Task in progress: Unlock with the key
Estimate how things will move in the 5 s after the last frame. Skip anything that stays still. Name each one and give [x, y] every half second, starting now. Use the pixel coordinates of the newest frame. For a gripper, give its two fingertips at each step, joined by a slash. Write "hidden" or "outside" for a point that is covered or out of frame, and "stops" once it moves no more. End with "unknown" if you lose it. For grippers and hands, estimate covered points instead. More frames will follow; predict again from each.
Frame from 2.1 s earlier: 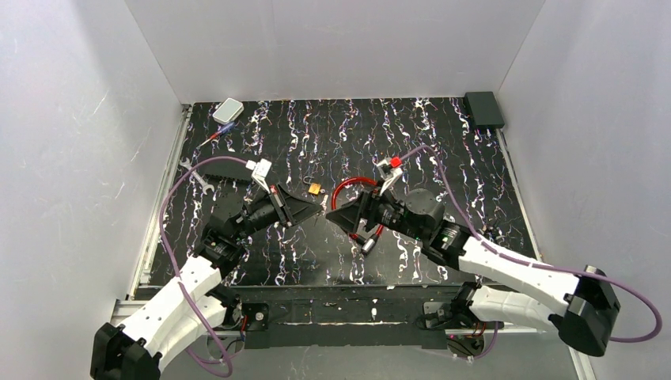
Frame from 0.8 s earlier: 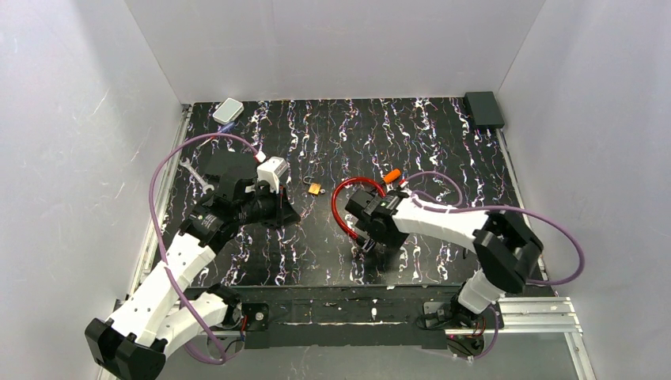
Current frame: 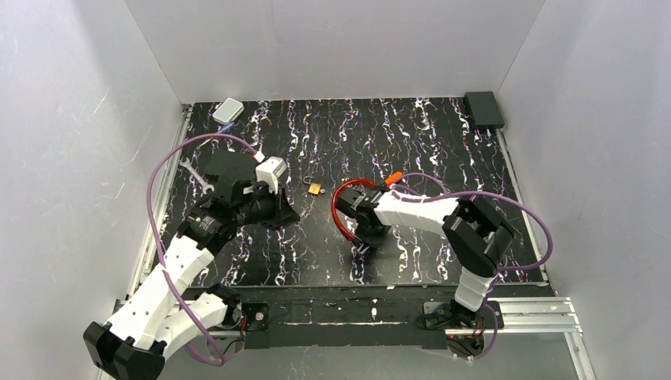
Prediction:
small silver keys: [301, 223] [302, 225] [317, 230] [335, 243] [346, 248] [351, 248] stops
robot's left gripper: [298, 216]/[300, 217] [300, 219]/[301, 220] [315, 228]/[317, 228] [334, 239]/[336, 239] [345, 247]/[346, 247] [350, 247]/[351, 247] stops
robot's right gripper: [367, 242]/[372, 245] [365, 240]/[371, 244] [366, 226]/[371, 230] [369, 224]/[373, 229] [367, 224]/[371, 229] stops

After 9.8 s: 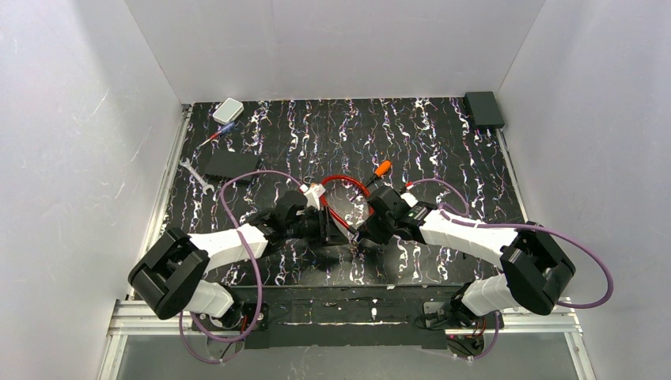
robot's right gripper: [360, 230]/[365, 234] [360, 229]/[364, 234] [359, 229]/[364, 233] [359, 230]/[364, 234] [361, 230]/[366, 235] [362, 232]/[366, 236] [358, 229]/[362, 234] [351, 228]/[355, 232] stops

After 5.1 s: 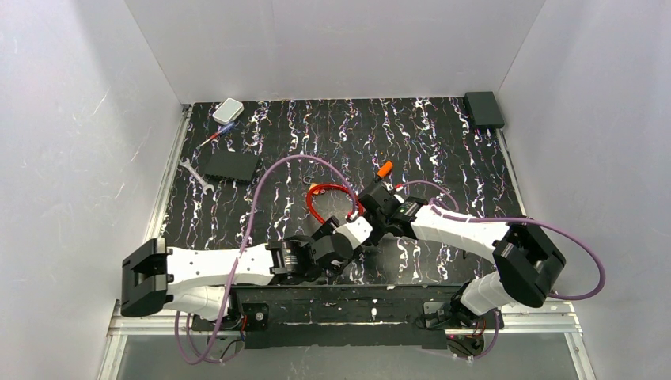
red cable lock: [335, 212] [337, 213] [337, 214] [337, 214] [337, 214] [337, 214] [337, 214] [340, 208] [337, 211] [334, 204] [334, 190]
small silver keys: hidden hidden [345, 254] [345, 254] [344, 253] [344, 253] [344, 253] [342, 251] [341, 254] [342, 251] [357, 240]
robot's left gripper: [330, 234]/[344, 249] [319, 231]/[344, 251] [309, 234]/[337, 237] [315, 241]/[336, 232] [321, 238]/[337, 228] [324, 234]/[337, 226] [333, 223]/[334, 222] [329, 221]/[331, 220] [327, 224]/[329, 222] [320, 213]/[323, 212] [306, 215]/[309, 214]
robot's right gripper: [349, 233]/[353, 238] [352, 235]/[357, 239] [353, 235]/[358, 239] [353, 235]/[358, 239] [351, 234]/[356, 239] [351, 234]/[356, 239] [351, 234]/[356, 238] [350, 234]/[355, 238] [348, 236]/[353, 240] [352, 221]/[358, 224] [371, 212]/[378, 214]

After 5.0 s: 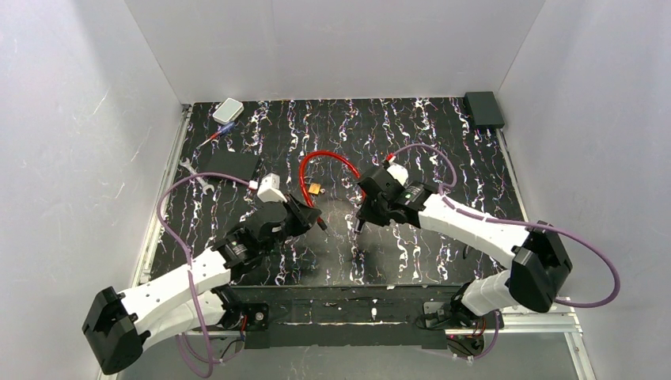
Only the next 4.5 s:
red cable lock: [333, 189] [339, 206] [341, 229] [341, 222] [343, 215] stops
small silver keys: [355, 240] [390, 239] [399, 264] [393, 265] [393, 254] [413, 247] stops
robot's left gripper: [316, 211]/[318, 209] [291, 230]/[294, 229] [282, 254]/[285, 252] [285, 240]/[288, 238] [287, 238]/[291, 236] [266, 235]/[292, 223] [232, 180]/[267, 175] [223, 187]/[260, 186] [219, 185]/[257, 184] unknown
robot's right gripper: [359, 215]/[365, 218] [390, 215]/[396, 217] [396, 240]/[402, 241] [394, 227]/[400, 229] [393, 223]/[403, 226] [384, 204]/[412, 209] [401, 159]/[432, 166] [420, 172]/[448, 180] [430, 179]/[457, 188] unknown

